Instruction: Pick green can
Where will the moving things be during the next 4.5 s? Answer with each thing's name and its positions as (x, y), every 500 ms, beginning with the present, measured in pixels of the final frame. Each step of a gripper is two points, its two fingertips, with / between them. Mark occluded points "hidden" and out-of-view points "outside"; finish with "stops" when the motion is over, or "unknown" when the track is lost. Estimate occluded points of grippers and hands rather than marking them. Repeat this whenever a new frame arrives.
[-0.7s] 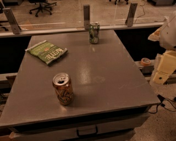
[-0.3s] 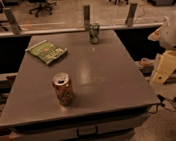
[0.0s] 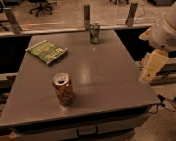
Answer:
green soda can: (94, 33) (94, 33) (94, 33) (94, 33) (94, 33) (94, 33) (94, 33) (94, 33) (93, 33) (91, 33)
robot gripper: (144, 83)/(141, 80) (122, 70)/(119, 67) (114, 65)/(112, 63) (111, 64)/(110, 61) (104, 57)/(103, 54) (96, 46)/(95, 44) (90, 41)/(91, 37) (86, 38)/(89, 33) (85, 36)/(88, 31) (85, 34)/(87, 30)

